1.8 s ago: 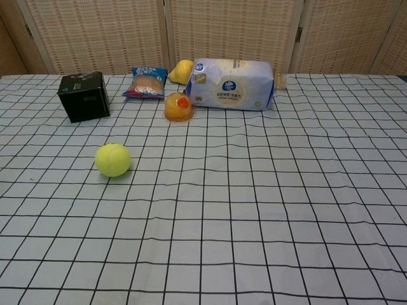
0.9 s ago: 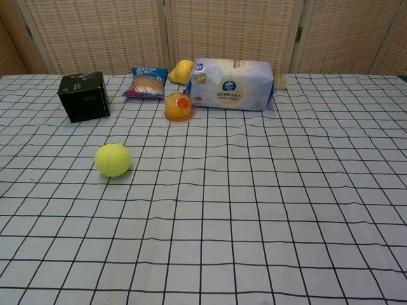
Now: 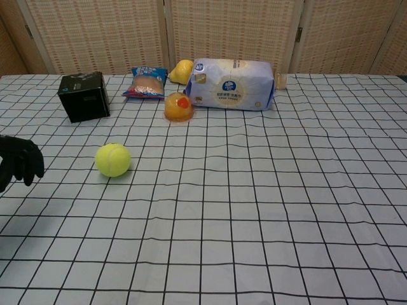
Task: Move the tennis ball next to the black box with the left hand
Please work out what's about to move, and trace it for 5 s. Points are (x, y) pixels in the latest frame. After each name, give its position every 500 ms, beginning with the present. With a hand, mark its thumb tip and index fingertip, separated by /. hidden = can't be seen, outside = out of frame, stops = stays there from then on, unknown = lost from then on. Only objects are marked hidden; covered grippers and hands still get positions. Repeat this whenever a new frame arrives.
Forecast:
yellow tennis ball: (113, 160) (113, 160) (113, 160) (113, 160) (113, 160) (113, 160) (113, 160) (113, 160) (112, 159) (110, 157) (106, 152)
left robot hand: (1, 190)/(41, 177) (39, 189)/(77, 170) (65, 191)/(106, 162) (73, 199)/(122, 160) (89, 205)/(140, 167) (108, 200)/(155, 164) (121, 192)/(167, 159) (129, 186)/(173, 157) (132, 180)/(174, 154) (129, 173)/(171, 151) (127, 169)/(166, 148)

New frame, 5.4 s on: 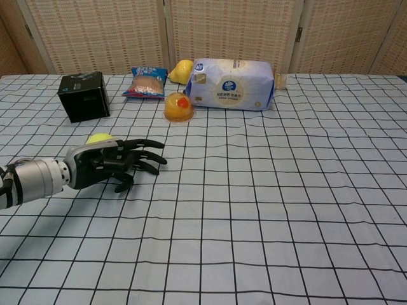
yellow tennis ball: (101, 149) (101, 146) (98, 141) (94, 136) (91, 134) (88, 132) (82, 126) (84, 121) (86, 117) (86, 111) (84, 105)
left robot hand: (126, 165)/(164, 146) (125, 158)/(164, 140) (123, 154)/(160, 136) (116, 151)/(153, 136) (107, 150)/(144, 138) (100, 148)/(132, 141) (88, 149)/(115, 146) (78, 144)/(102, 142) (76, 138)/(102, 132) (79, 135)/(102, 118) (80, 134)/(102, 107)

